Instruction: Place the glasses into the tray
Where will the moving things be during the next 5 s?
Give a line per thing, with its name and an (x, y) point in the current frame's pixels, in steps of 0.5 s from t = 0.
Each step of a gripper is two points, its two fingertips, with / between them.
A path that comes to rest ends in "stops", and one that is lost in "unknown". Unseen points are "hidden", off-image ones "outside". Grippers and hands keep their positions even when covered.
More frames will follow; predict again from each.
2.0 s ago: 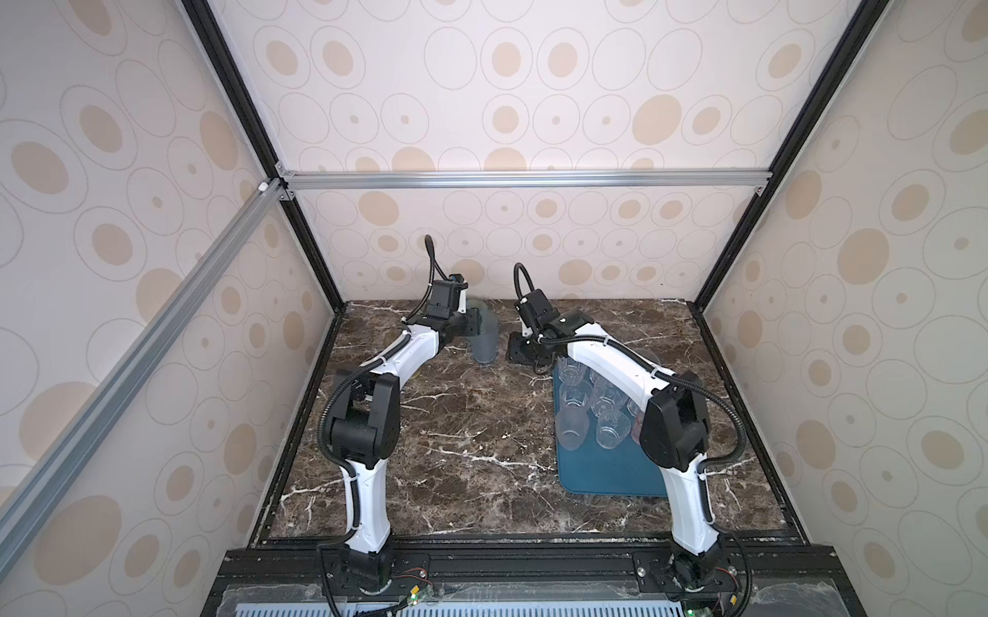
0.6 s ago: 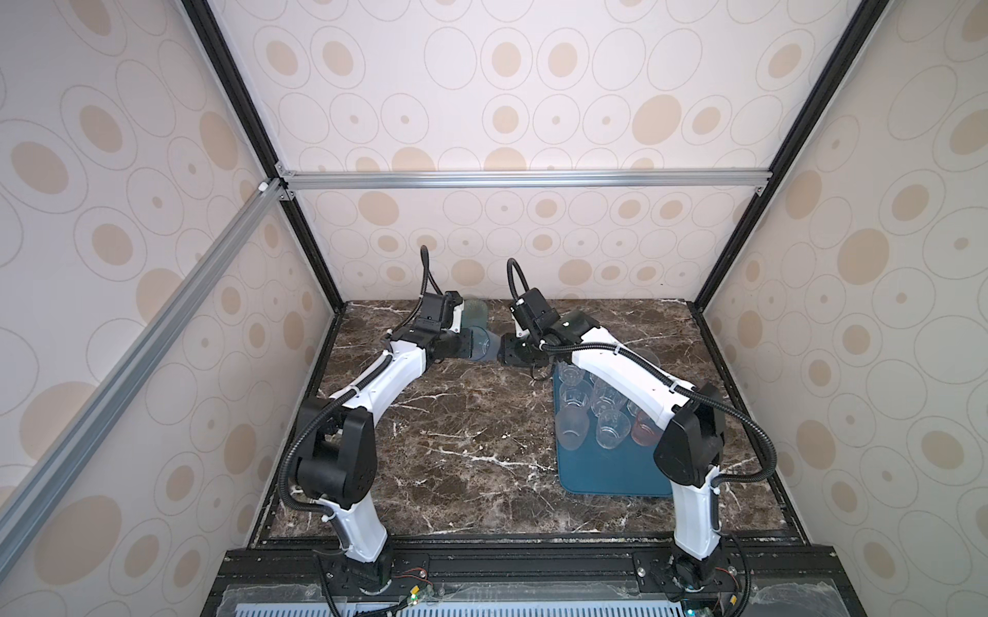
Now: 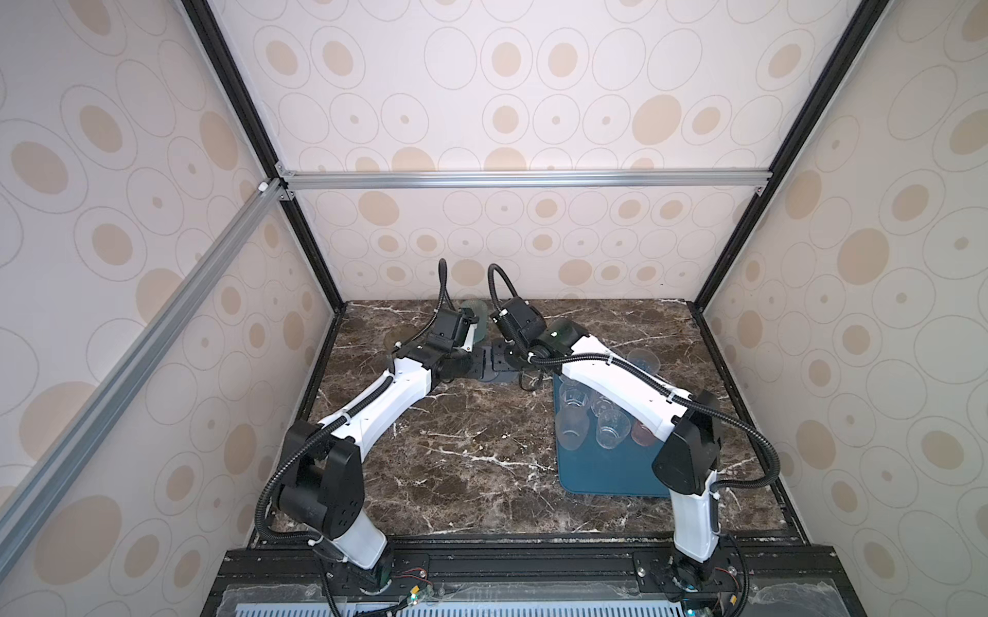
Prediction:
blue translucent glass: (496, 364) (498, 370) (506, 369) (546, 368) (602, 429) (605, 461) (591, 457) (583, 456) stops
robot's left gripper: (479, 364)/(481, 364) (483, 365)/(491, 364) (472, 352)/(490, 350) (436, 346)/(462, 345) (476, 367)/(500, 368) (480, 378)/(504, 380) (478, 381)/(502, 383) (477, 381)/(501, 382) (477, 380)/(500, 382) (470, 376)/(497, 379) (398, 348)/(427, 345)
robot's right gripper: (493, 359)/(510, 359) (510, 365)/(512, 365) (511, 366)/(512, 365) (581, 350)/(582, 350) (652, 410)/(653, 410) (626, 456)/(627, 456) (606, 451)/(607, 451) (598, 451)/(608, 451) (596, 450)/(600, 450) (593, 426)/(608, 425) (563, 373)/(577, 373)

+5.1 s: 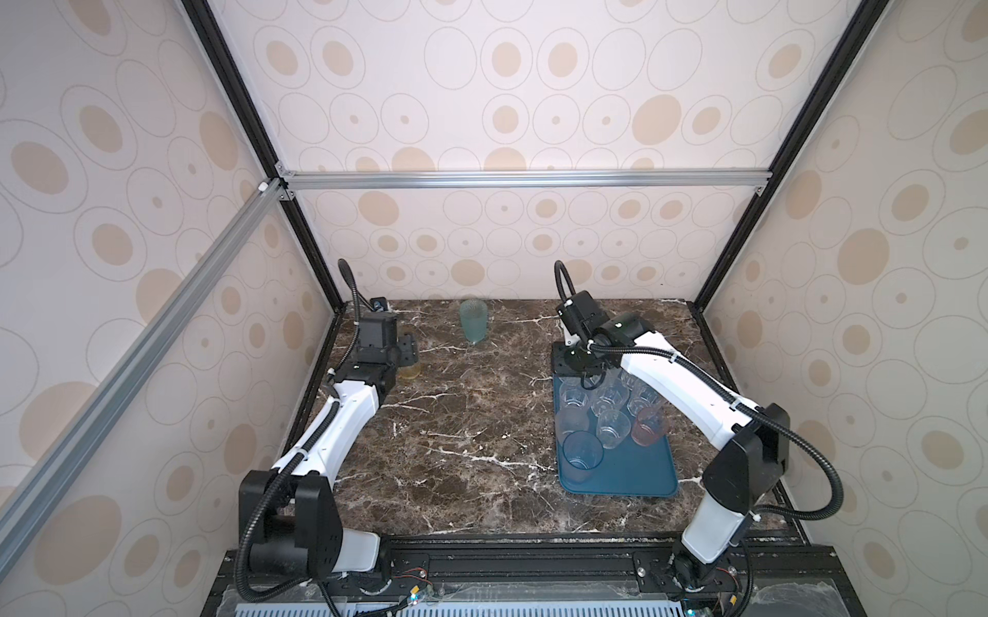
yellow translucent glass: (404, 352) (404, 352) (405, 350) (412, 346) (462, 368) (489, 379) (497, 377) (503, 364) (543, 330) (642, 375) (643, 438)
robot's left gripper: (384, 346)/(412, 341) (378, 345)/(400, 339) (386, 345)/(396, 342) (392, 348)/(393, 348) (447, 369)/(449, 369) (476, 381)/(477, 381) (479, 380)/(484, 379) (475, 354)/(491, 352) (461, 340)/(483, 339) (481, 358)/(502, 359) (491, 371)/(511, 373)
robot's right gripper: (553, 368)/(567, 369) (539, 366)/(552, 366) (539, 368)/(552, 368) (530, 364)/(543, 364) (488, 375)/(503, 373) (491, 374)/(506, 373) (503, 373)/(508, 372) (509, 360)/(511, 360) (557, 327)/(559, 327) (662, 368)/(663, 368) (674, 442)/(676, 442)

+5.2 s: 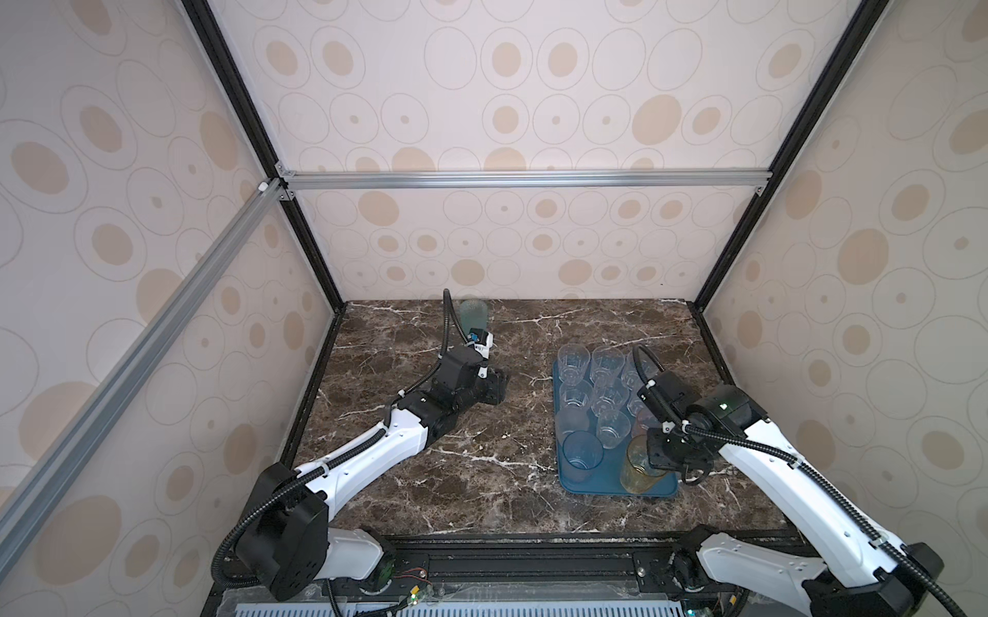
teal frosted glass: (474, 321) (474, 321) (474, 321) (474, 321) (474, 321) (474, 321) (474, 321) (478, 319) (486, 314) (495, 309) (504, 307)
robot's left gripper: (491, 372)/(511, 374) (491, 374)/(511, 376) (491, 375)/(511, 377) (491, 376)/(511, 378) (469, 358)/(495, 362) (451, 332)/(470, 328) (457, 311)/(474, 306) (461, 308)/(475, 304) (467, 313)/(467, 313) (472, 311)/(472, 311) (470, 330)/(478, 329)
robot's right gripper: (665, 460)/(666, 460) (649, 461)/(651, 461) (644, 459)/(649, 459) (640, 427)/(657, 429) (593, 374)/(608, 375) (560, 365)/(573, 367) (550, 365)/(563, 367) (549, 366)/(561, 368) (548, 367)/(561, 369) (523, 345)/(537, 346) (527, 339)/(542, 340)

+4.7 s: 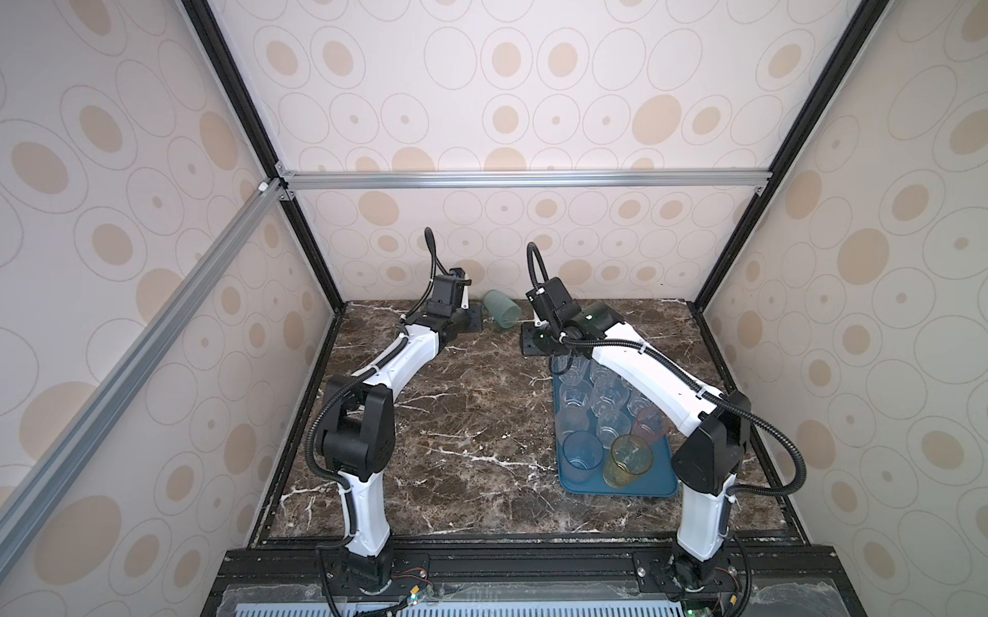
teal frosted glass: (502, 308) (506, 305) (506, 310) (508, 311) (511, 311) (510, 312) (507, 312) (509, 313) (512, 303) (516, 333) (513, 345)
robot's left gripper: (474, 315)/(474, 314) (468, 341)/(481, 340) (488, 322)/(512, 327) (480, 320)/(499, 328) (483, 323)/(505, 333) (495, 302)/(518, 312) (492, 311)/(508, 319) (496, 315)/(496, 315) (495, 307)/(495, 307) (498, 332)/(499, 332) (500, 348)/(500, 348)
robot's right gripper: (521, 343)/(535, 344) (523, 333)/(540, 336) (531, 328)/(547, 333) (534, 328)/(550, 333) (536, 328)/(551, 333) (537, 327)/(552, 332) (537, 327)/(552, 332) (536, 331)/(551, 336) (534, 332)/(549, 335) (522, 337)/(543, 335) (517, 348)/(536, 345)

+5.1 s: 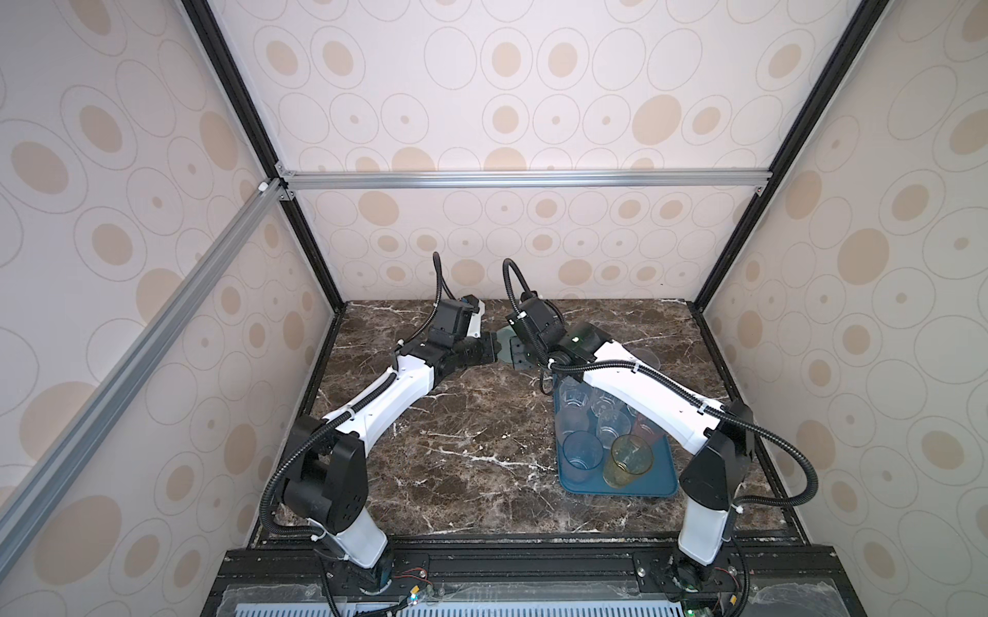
teal frosted glass: (513, 346) (511, 349) (511, 347) (523, 340) (572, 342) (673, 393) (692, 455) (670, 464) stops
robot's left gripper: (501, 348)/(501, 348) (501, 355)/(502, 354) (495, 349)/(507, 345) (457, 332)/(474, 326) (448, 343)/(468, 340) (497, 365)/(518, 370) (495, 369)/(517, 377) (495, 369)/(517, 377) (496, 373)/(518, 381) (496, 374)/(518, 382) (473, 366)/(503, 375)
robot's right gripper: (516, 349)/(536, 346) (522, 343)/(529, 341) (525, 335)/(526, 334) (523, 332)/(524, 332) (587, 320)/(587, 320) (707, 381)/(707, 381) (718, 459)/(718, 459) (694, 467)/(695, 467) (685, 460)/(686, 460) (679, 456)/(690, 462) (683, 397)/(720, 416)

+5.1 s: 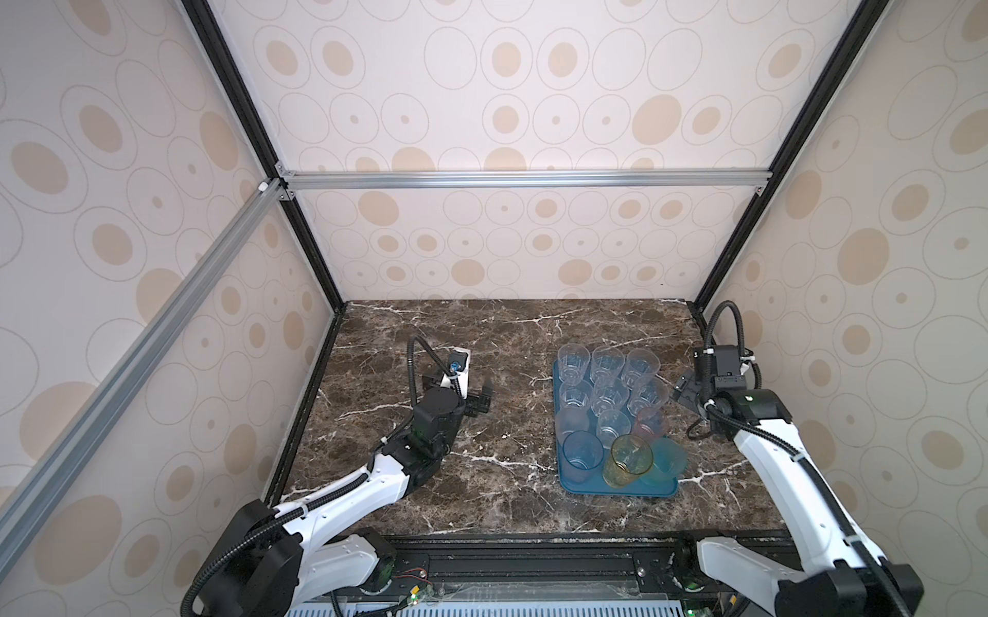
robot's left gripper: (453, 364)/(492, 373) (360, 406)/(399, 393) (362, 400)/(401, 392) (366, 391)/(407, 383) (370, 396)/(411, 390) (380, 390)/(419, 385) (404, 375)/(443, 378) (382, 394)/(422, 391) (378, 392)/(419, 389) stops
robot's right gripper: (687, 387)/(727, 409) (694, 385)/(728, 410) (679, 389)/(713, 408) (675, 387)/(709, 404) (663, 387)/(696, 400) (671, 381)/(705, 395) (673, 382)/(708, 396) (667, 386)/(700, 398) (661, 391)/(694, 401) (648, 387)/(681, 392) (646, 385)/(679, 389)

